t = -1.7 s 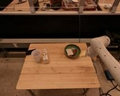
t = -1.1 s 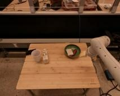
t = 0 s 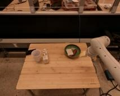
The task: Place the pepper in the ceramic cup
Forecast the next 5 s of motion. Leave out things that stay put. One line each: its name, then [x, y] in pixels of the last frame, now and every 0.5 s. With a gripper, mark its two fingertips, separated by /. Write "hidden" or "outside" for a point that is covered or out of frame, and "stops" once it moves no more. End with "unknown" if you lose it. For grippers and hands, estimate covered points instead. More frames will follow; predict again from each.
robot's right gripper: [93, 60]/[80, 57] [93, 60]/[80, 57] [91, 55]/[79, 52] [87, 51]/[75, 48] [83, 51]/[71, 48] [78, 51]/[67, 47] [75, 53]/[65, 49] [74, 53]/[65, 50] [75, 53]/[65, 50] [77, 54]/[68, 50] [78, 54]/[69, 49]

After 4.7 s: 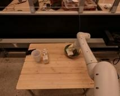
red pepper: [74, 52] [74, 52] [74, 52] [73, 52] [73, 52] [71, 52] [70, 49] [64, 45] [54, 42] [43, 47] [37, 52]
white sponge: [70, 52] [70, 52] [70, 52] [69, 52] [68, 52] [67, 51] [68, 51] [68, 51] [68, 51] [68, 51] hidden
robot's right gripper: [78, 54]/[69, 49] [78, 54]/[69, 49] [75, 54]/[69, 50] [74, 54]/[69, 50] [72, 52]/[71, 51] [71, 52]/[70, 51] [71, 49]/[70, 48] [66, 44]/[65, 42] [55, 41]/[53, 39] [44, 45]/[43, 44] [37, 50]/[35, 49]

